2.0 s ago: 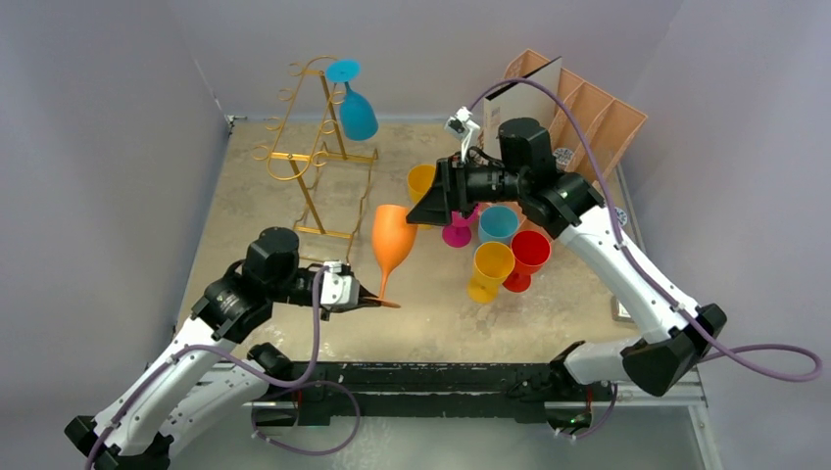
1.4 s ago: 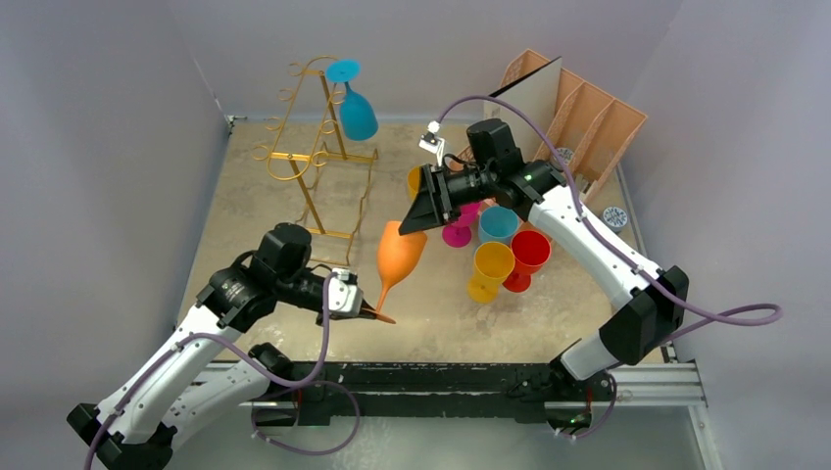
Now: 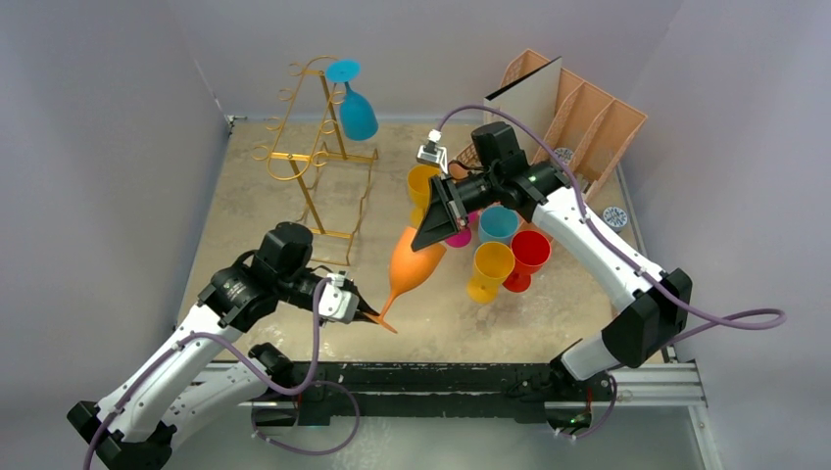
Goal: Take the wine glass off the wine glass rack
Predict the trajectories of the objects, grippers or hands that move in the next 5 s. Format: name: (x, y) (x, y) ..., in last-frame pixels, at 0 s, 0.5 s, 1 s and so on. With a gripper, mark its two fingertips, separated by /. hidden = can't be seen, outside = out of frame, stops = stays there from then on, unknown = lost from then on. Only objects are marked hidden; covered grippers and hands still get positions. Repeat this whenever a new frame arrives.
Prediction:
orange wine glass: (409, 271) (411, 272) (412, 274) (413, 272) (429, 255) (441, 250) (445, 247) (448, 250) stops
robot's left gripper: (382, 317)/(381, 319) (384, 315)/(381, 321) (385, 309)/(381, 322) (387, 297)/(381, 323) (384, 285)/(379, 331) (381, 257)/(394, 294) (368, 240)/(388, 276) (366, 238)/(387, 274) (355, 230)/(381, 265) (347, 224)/(376, 257) (323, 221)/(359, 249)
robot's right gripper: (412, 248)/(412, 248) (416, 252)/(416, 252) (416, 252)/(416, 252) (415, 252)/(415, 252) (428, 241)/(428, 241) (436, 249)/(436, 249) (433, 253)/(433, 253) (435, 255)/(435, 255) (434, 255)/(436, 254) (433, 258)/(439, 253) (414, 238)/(433, 221)

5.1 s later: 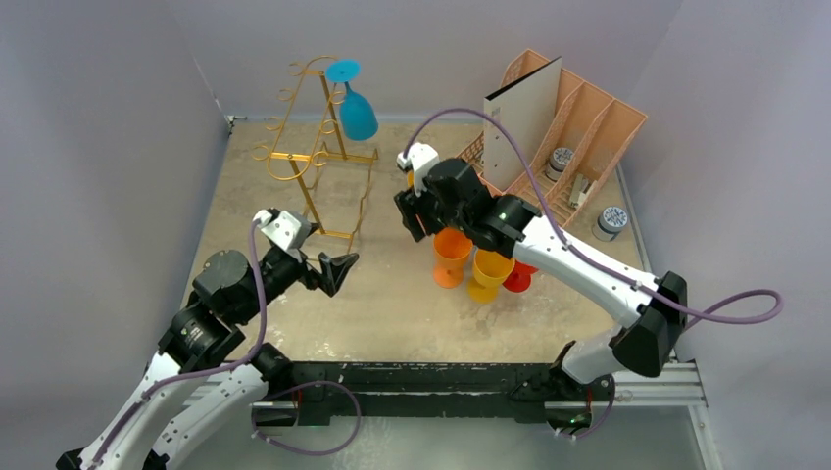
blue wine glass: (353, 103) (353, 103) (353, 103) (353, 103) (354, 101) (354, 97) (351, 98) (352, 96) (353, 89) (358, 84) (363, 84)
robot's left gripper: (320, 224)/(357, 252) (313, 244)/(348, 271) (309, 248)/(343, 278) (298, 251)/(333, 282) (295, 252)/(329, 287) (303, 254)/(335, 290) (315, 255)/(344, 293) (331, 261)/(355, 302) (334, 264)/(356, 306) stops
robot's right gripper: (405, 221)/(425, 204) (361, 117)/(387, 113) (342, 79)/(365, 81) (356, 60)/(372, 66) (357, 67)/(372, 75) (358, 70)/(366, 75) (354, 70)/(360, 74) (353, 71)/(356, 74) (354, 71)/(354, 72) (358, 66)/(358, 66) (365, 58)/(365, 58)

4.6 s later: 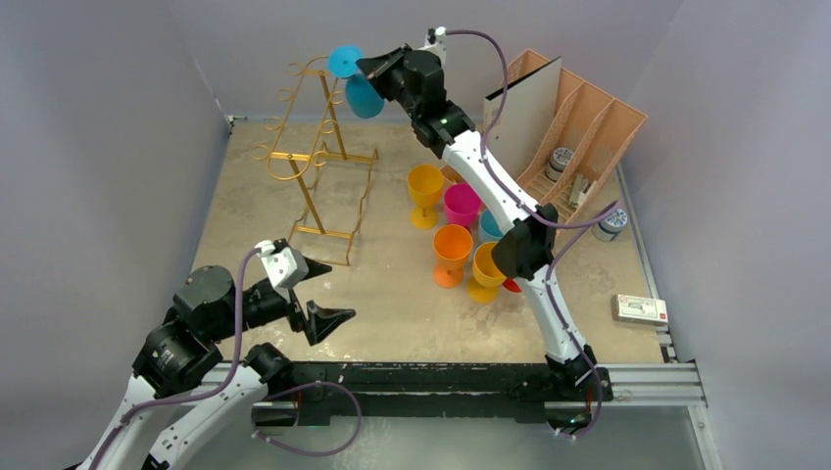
blue wine glass: (358, 83) (364, 84) (369, 84) (374, 84) (372, 86) (376, 140) (386, 189) (380, 228) (384, 222) (375, 221) (373, 220)
robot's left gripper: (334, 268)/(355, 309) (336, 268)/(357, 309) (336, 268)/(357, 309) (335, 265)/(358, 303) (315, 249)/(348, 278) (313, 245)/(347, 270) (353, 247)/(376, 281) (370, 239)/(381, 263) (382, 249)/(389, 264) (381, 252)/(384, 259) (379, 246)/(384, 256)
robot's right gripper: (360, 62)/(360, 62) (366, 58)/(366, 58) (374, 57)/(374, 57) (373, 61)/(373, 61) (376, 71)/(376, 71) (385, 129)/(385, 129) (399, 184)/(399, 184) (390, 228)/(390, 228) (391, 222)/(391, 222) stops

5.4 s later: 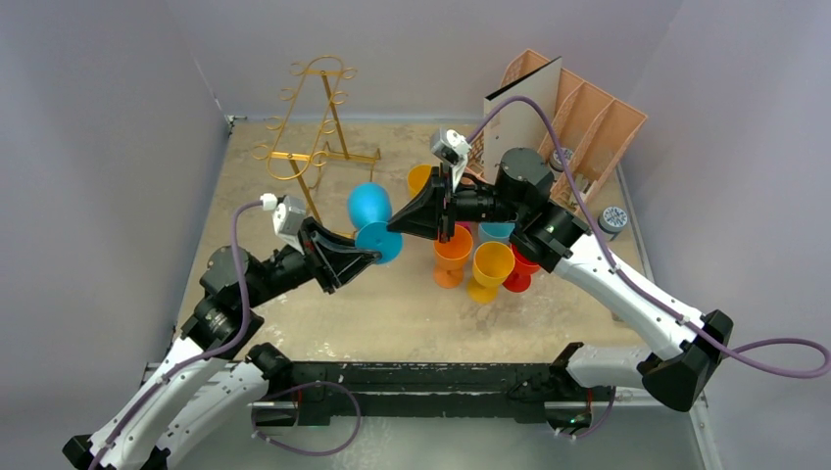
blue wine glass: (374, 222) (374, 217) (379, 225) (384, 222) (385, 228) (385, 245) (387, 255) (395, 256) (404, 242) stops
robot's left gripper: (378, 246)/(381, 250) (383, 251)/(383, 253) (387, 255)/(388, 257) (395, 258)/(395, 260) (391, 268)/(391, 270) (380, 298)/(380, 301) (377, 312)/(377, 314) (377, 309)/(376, 316) (348, 270)/(359, 313) (329, 256)/(357, 284) (286, 251)/(327, 265)
robot's right gripper: (387, 223)/(387, 223) (389, 231)/(389, 228) (389, 236)/(389, 236) (390, 239)/(390, 239) (392, 248)/(392, 227) (404, 194)/(420, 176) (387, 218)/(392, 214) (396, 228)/(396, 228) (395, 225)/(395, 225) (397, 237)/(397, 237) (390, 243)/(402, 229)

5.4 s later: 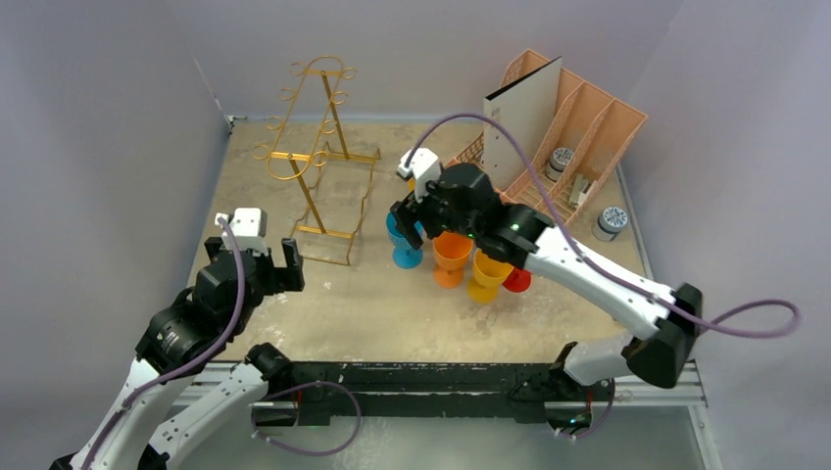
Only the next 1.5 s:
robot's left gripper: (251, 254)/(300, 256) (243, 217)/(295, 222) (201, 175)/(252, 167) (167, 154)/(216, 135)
robot's right gripper: (397, 225)/(421, 199) (489, 178)/(527, 169) (513, 179)/(553, 176) (539, 147)/(582, 152)

